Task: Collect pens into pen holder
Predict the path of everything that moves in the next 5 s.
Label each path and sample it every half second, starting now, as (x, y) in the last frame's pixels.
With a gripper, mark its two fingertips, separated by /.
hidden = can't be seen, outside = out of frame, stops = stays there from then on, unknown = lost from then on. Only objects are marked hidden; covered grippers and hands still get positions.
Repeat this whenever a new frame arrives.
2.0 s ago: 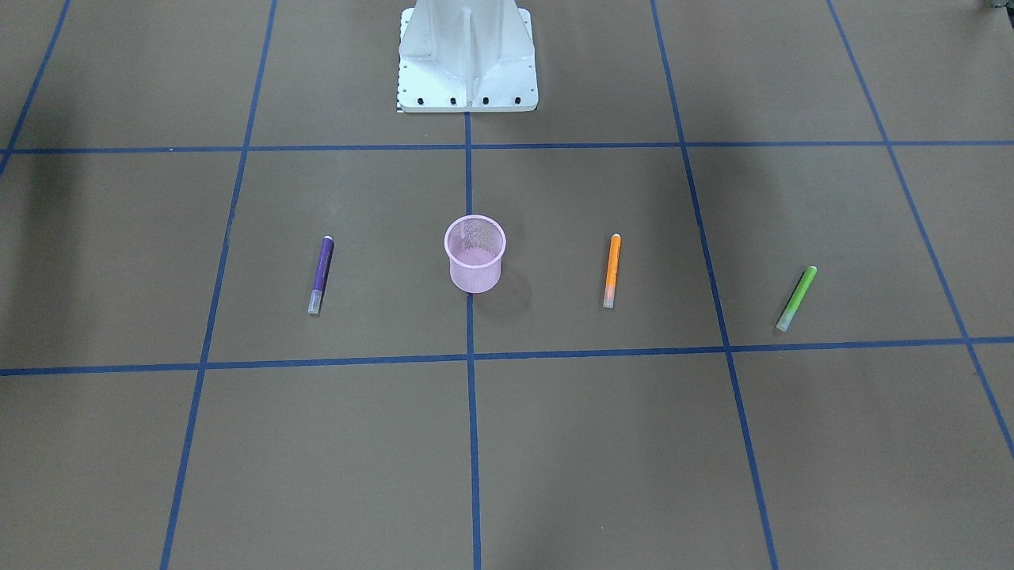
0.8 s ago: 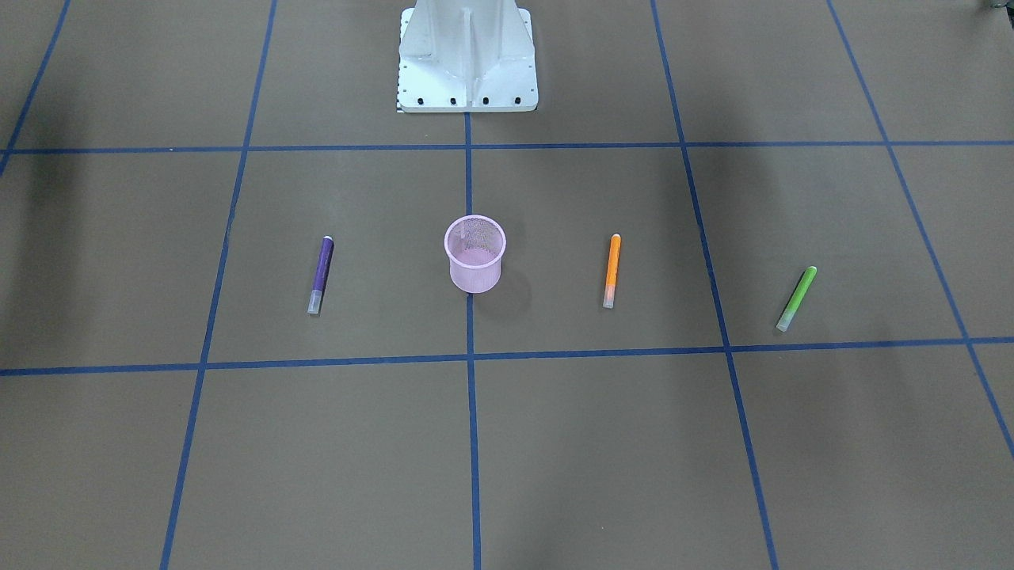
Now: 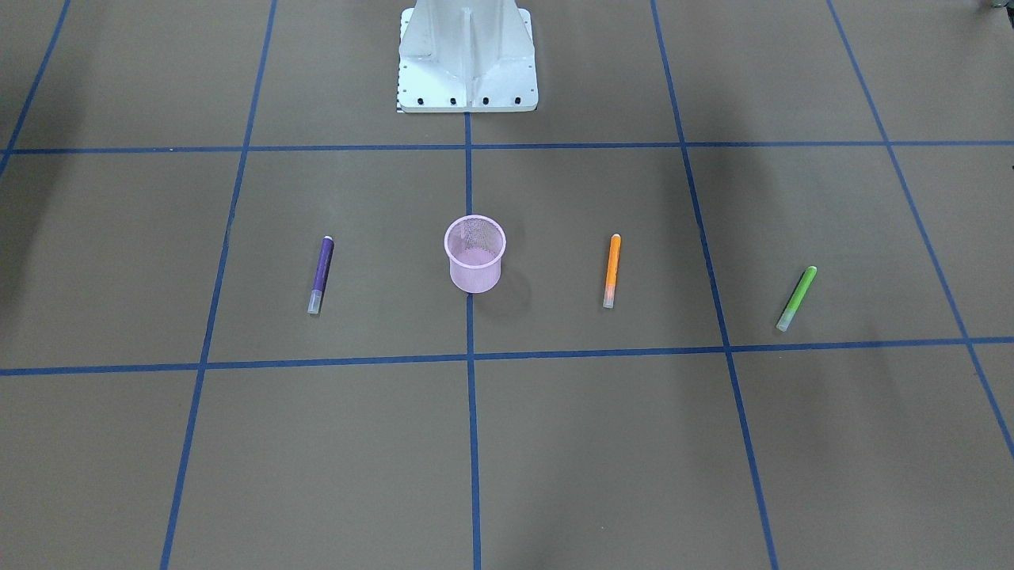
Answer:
robot's left gripper: outside outside outside outside outside outside outside outside outside outside outside/(974, 187)
robot's right gripper: outside outside outside outside outside outside outside outside outside outside (54, 304)/(40, 306)

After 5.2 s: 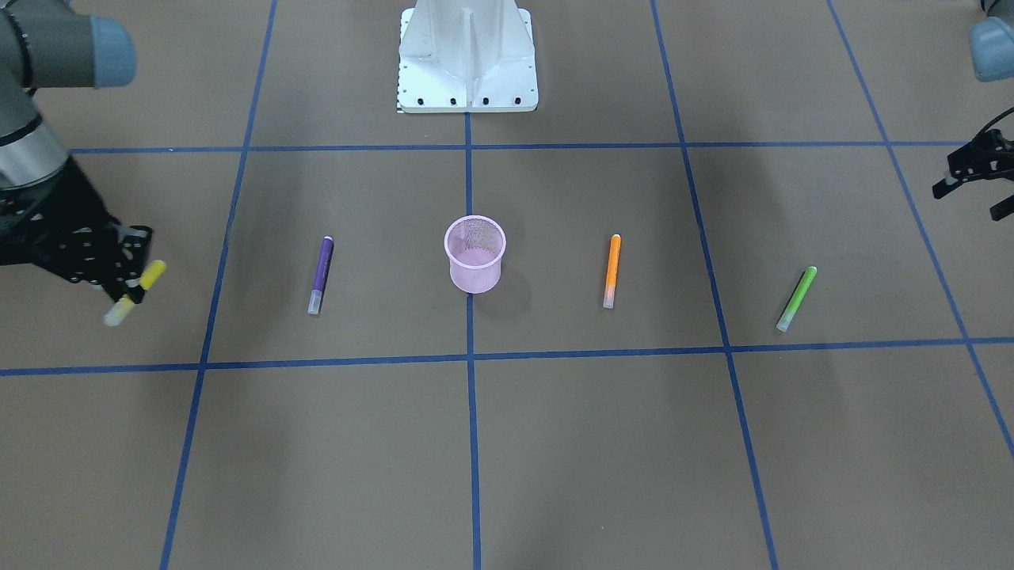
yellow pen: (135, 293) (260, 277) (374, 247) (466, 225) (478, 241) (478, 252) stops
robot's left gripper: (995, 216)/(940, 195) (935, 242)/(880, 219) (908, 258)/(852, 235) (906, 262)/(850, 239) (891, 269)/(834, 245) (849, 279)/(796, 253) (811, 291)/(765, 263) (810, 307)/(765, 277) (814, 322)/(772, 294) stops
robot's right gripper: (134, 300)/(121, 302) (351, 262)/(339, 263) (450, 225)/(438, 227) (469, 224)/(457, 226) (470, 228)/(453, 231) (474, 211)/(436, 219) (385, 229)/(353, 234) (291, 245)/(258, 250) (206, 246)/(172, 252) (148, 243)/(96, 251) (128, 243)/(63, 253)

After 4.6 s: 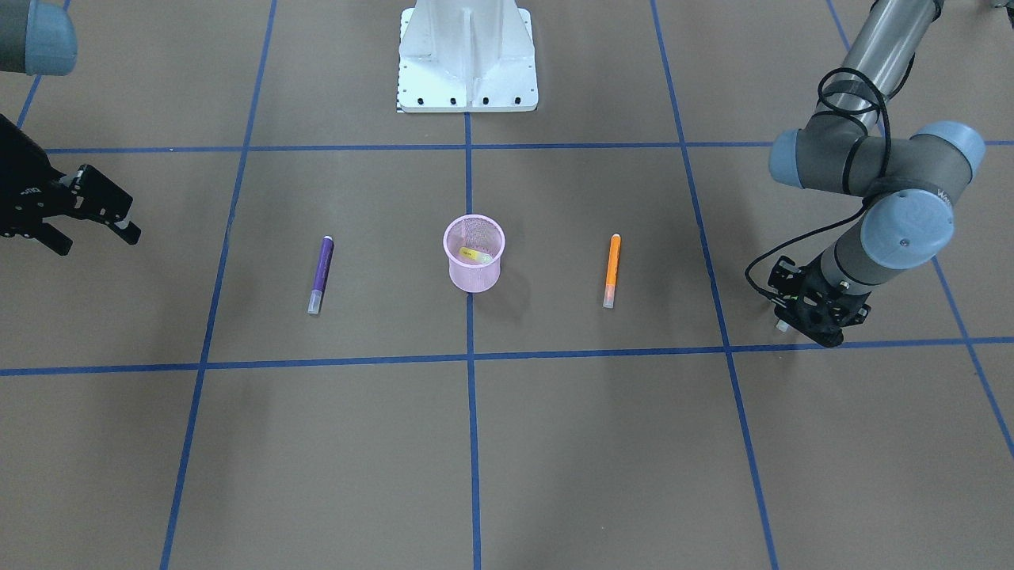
green pen: (797, 298) (797, 298) (797, 298) (785, 293) (759, 283) (670, 254) (530, 213) (467, 217) (464, 234) (463, 246) (466, 249)
robot's left gripper: (808, 320)/(777, 300) (806, 318)/(777, 300) (803, 317)/(779, 302) (792, 312)/(784, 307) (778, 312)/(768, 306) (680, 265)/(669, 259) (526, 219)/(516, 213) (462, 223)/(453, 218) (466, 234)/(438, 218) (511, 235)/(464, 209) (647, 268)/(599, 244)
robot's right gripper: (139, 240)/(75, 251) (127, 243)/(62, 253) (126, 243)/(61, 254) (123, 243)/(58, 253) (87, 251)/(23, 260) (77, 263)/(13, 271) (82, 272)/(18, 278) (90, 274)/(27, 280) (104, 275)/(41, 281) (185, 268)/(123, 276) (300, 256)/(246, 257)

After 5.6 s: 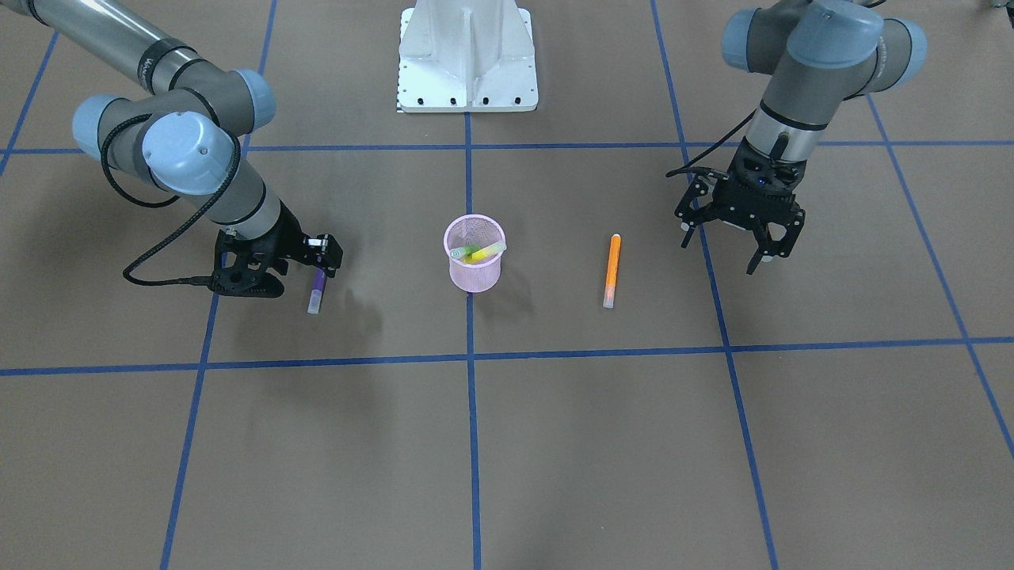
purple pen: (320, 275) (320, 275) (320, 275) (322, 275) (332, 273) (361, 260) (406, 237) (441, 233) (464, 237) (471, 250) (471, 252)
robot's right gripper: (333, 274)/(286, 272) (339, 292)/(301, 290) (335, 292)/(300, 290) (328, 291)/(310, 290) (332, 289)/(321, 289) (362, 274)/(351, 274) (410, 244)/(398, 246) (459, 226)/(447, 229) (469, 239)/(457, 240) (480, 233)/(448, 238) (467, 217)/(404, 231)

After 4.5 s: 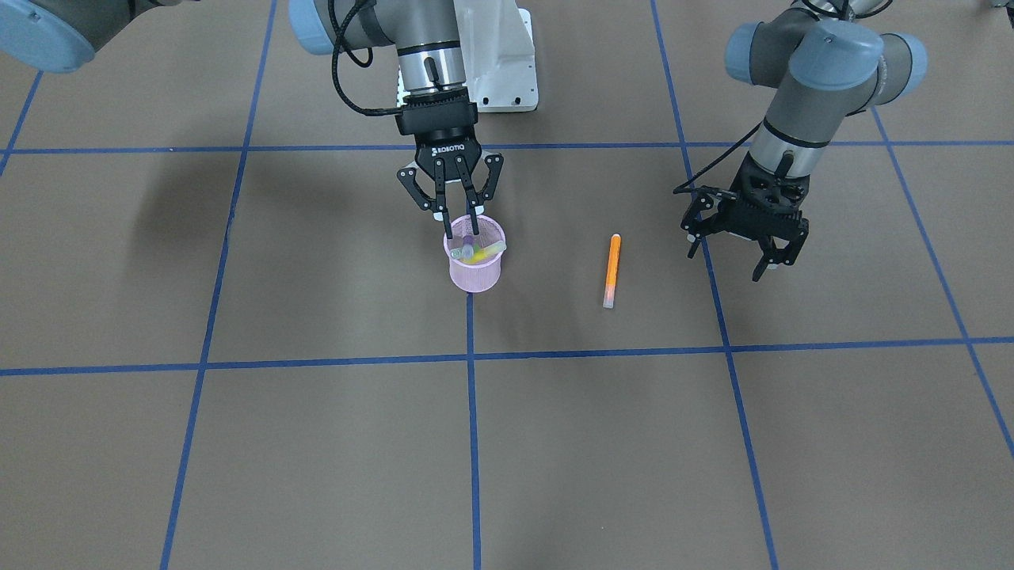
orange pen: (612, 271) (612, 271) (612, 271) (612, 271) (612, 271) (612, 271) (612, 271) (594, 264) (562, 253) (530, 241) (501, 233)
robot's left gripper: (750, 279)/(691, 258) (743, 288)/(684, 267) (706, 302)/(649, 282) (657, 296)/(604, 277) (642, 281)/(591, 263) (635, 284)/(585, 267) (630, 285)/(589, 272) (624, 284)/(594, 275) (604, 279)/(595, 276) (567, 267)/(557, 263) (490, 238)/(480, 234)
robot's right gripper: (479, 233)/(448, 238) (468, 217)/(405, 231) (368, 258)/(302, 267) (243, 284)/(175, 288) (151, 285)/(80, 291) (111, 288)/(40, 296) (106, 289)/(35, 296) (104, 289)/(33, 297) (102, 290)/(31, 297) stops

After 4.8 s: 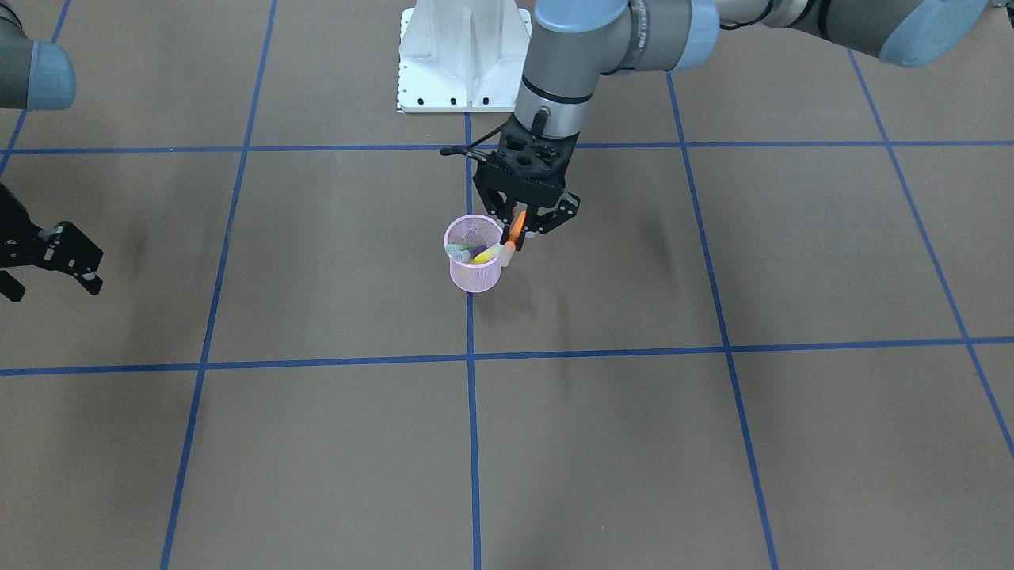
orange pen: (513, 234) (487, 231) (463, 229) (477, 248) stops
robot's left gripper: (521, 250)/(510, 246) (475, 234)/(464, 229) (463, 241)/(453, 236) (476, 249)/(448, 237) (508, 258)/(447, 235) (649, 293)/(585, 273) (912, 294)/(843, 276) outside/(994, 265) outside outside outside
robot's right gripper: (96, 291)/(23, 298) (95, 292)/(22, 299) (93, 292)/(20, 298) (93, 292)/(21, 298) (93, 292)/(20, 299) (40, 301)/outside outside outside outside outside outside

